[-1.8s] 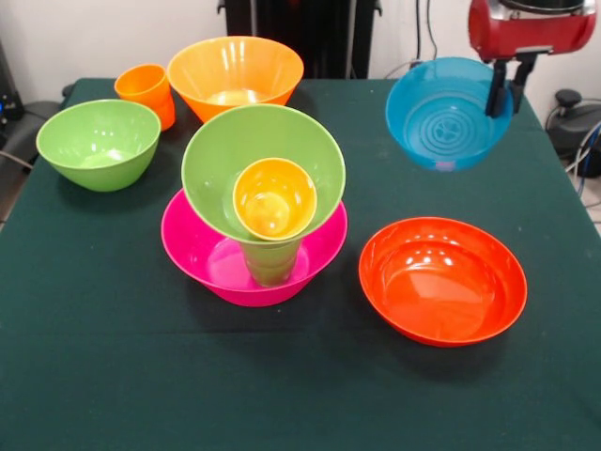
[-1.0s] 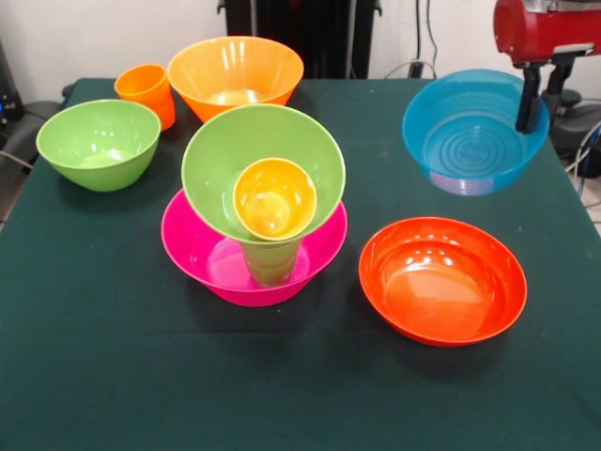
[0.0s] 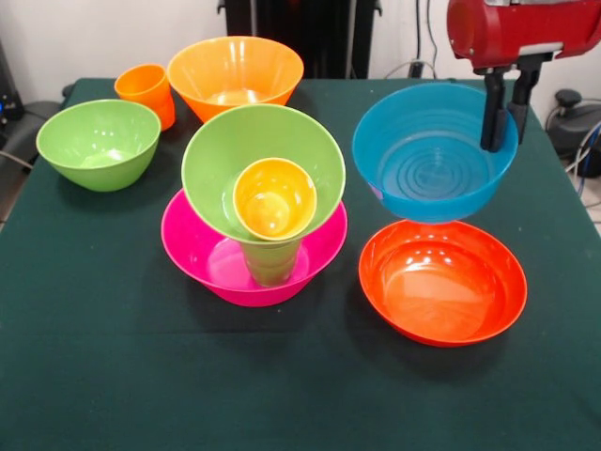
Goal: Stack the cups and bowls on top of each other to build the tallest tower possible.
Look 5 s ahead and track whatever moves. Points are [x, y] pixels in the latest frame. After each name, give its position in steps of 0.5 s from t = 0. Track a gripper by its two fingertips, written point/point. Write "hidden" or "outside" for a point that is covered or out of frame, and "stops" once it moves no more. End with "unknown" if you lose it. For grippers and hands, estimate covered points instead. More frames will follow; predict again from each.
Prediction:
translucent blue bowl: [435, 152] [471, 156] [485, 178] [448, 198] [425, 207] [408, 213] [414, 219] [408, 221] [355, 211] [287, 195] [257, 179]
gripper: [506, 147]/[506, 147] [545, 146]/[545, 146] [561, 160]/[561, 160] [523, 182]/[523, 182] [499, 195]/[499, 195] [477, 200]/[477, 200] [484, 206]/[484, 206] [479, 204]/[479, 204] [449, 197]/[449, 197] [370, 180]/[370, 180] [345, 166]/[345, 166]

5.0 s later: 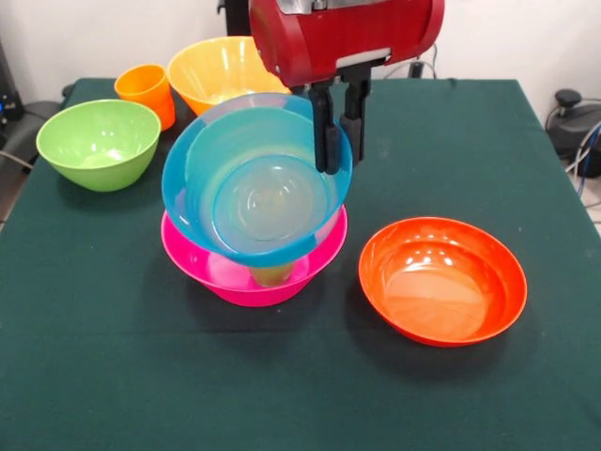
translucent blue bowl: [257, 179] [263, 170] [264, 163] [261, 160] [260, 161] [259, 162] [255, 160] [249, 153] [255, 158] [259, 158] [262, 160]
gripper: [346, 166]/[346, 166] [348, 155]/[348, 155] [343, 147]/[343, 147] [337, 148]/[337, 148] [333, 150]/[333, 150] [331, 150]/[331, 150] [326, 149]/[326, 149] [317, 141]/[317, 141] [322, 145]/[322, 145] stops

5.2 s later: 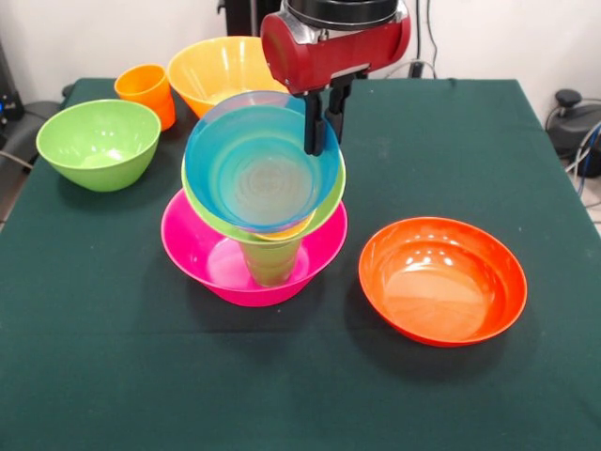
translucent blue bowl: [262, 162] [263, 167] [266, 173] [270, 175] [280, 175] [285, 174] [285, 174] [283, 176] [270, 176] [259, 176] [263, 182]
gripper: [327, 149]/[327, 149] [330, 155]/[330, 155] [332, 160]/[332, 160] [336, 161]/[336, 161] [342, 161]/[342, 161] [345, 159]/[345, 159] [345, 159]/[345, 159] [344, 161]/[344, 161] [331, 163]/[331, 163] [322, 163]/[322, 163] [325, 169]/[325, 169]

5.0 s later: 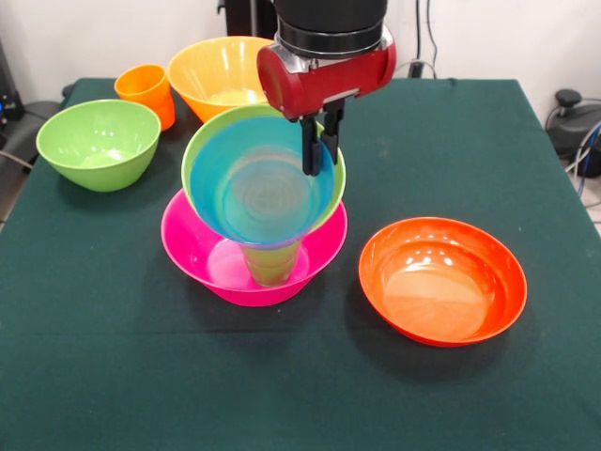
translucent blue bowl: [263, 182] [278, 185] [276, 182] [261, 172] [238, 163] [232, 154] [237, 144] [244, 144] [248, 144] [254, 145] [263, 147]
gripper: [324, 168]/[324, 168] [331, 168]/[331, 168] [332, 166]/[332, 166] [327, 160]/[327, 160] [305, 151]/[305, 151] [294, 143]/[294, 143] [298, 131]/[298, 131] [301, 127]/[301, 127] [303, 126]/[303, 126] [306, 127]/[306, 127] [316, 128]/[316, 128]

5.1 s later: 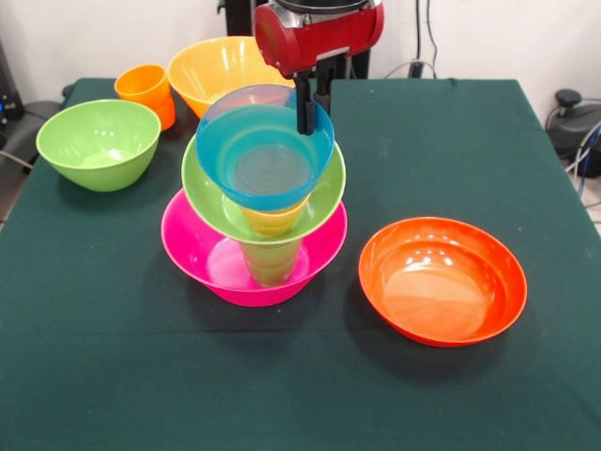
translucent blue bowl: [265, 148] [265, 148] [266, 150] [305, 176] [306, 177] [306, 177] [306, 177] [290, 167] [268, 154] stops
gripper: [318, 129]/[318, 129] [319, 130]/[319, 130] [327, 128]/[311, 133] [339, 128]/[303, 141] [340, 129]/[304, 141] [340, 129]/[304, 142] [340, 130]/[305, 143] [341, 130]/[305, 143] [324, 137]/[324, 137] stops

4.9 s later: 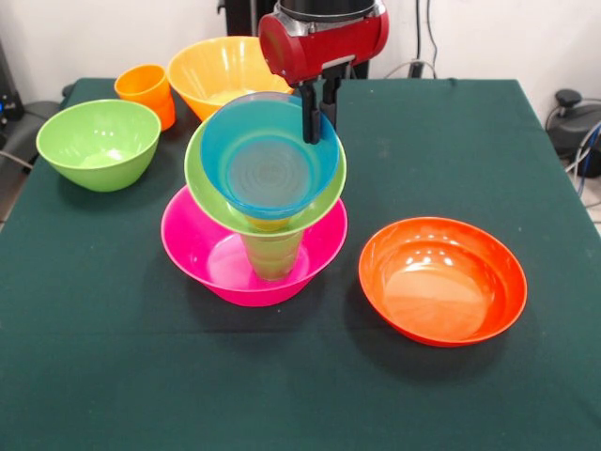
translucent blue bowl: [269, 155] [267, 153] [256, 144] [235, 145] [235, 147] [242, 142] [238, 136] [245, 136] [247, 136] [247, 137] [254, 138]
gripper: [324, 137]/[324, 137] [323, 136]/[323, 136] [307, 121]/[307, 121] [290, 126]/[290, 126] [294, 130]/[294, 130] [299, 125]/[299, 125] [298, 119]/[298, 119] [306, 120]/[306, 120] [308, 121]/[308, 121] [308, 122]/[308, 122] [314, 122]/[314, 122]

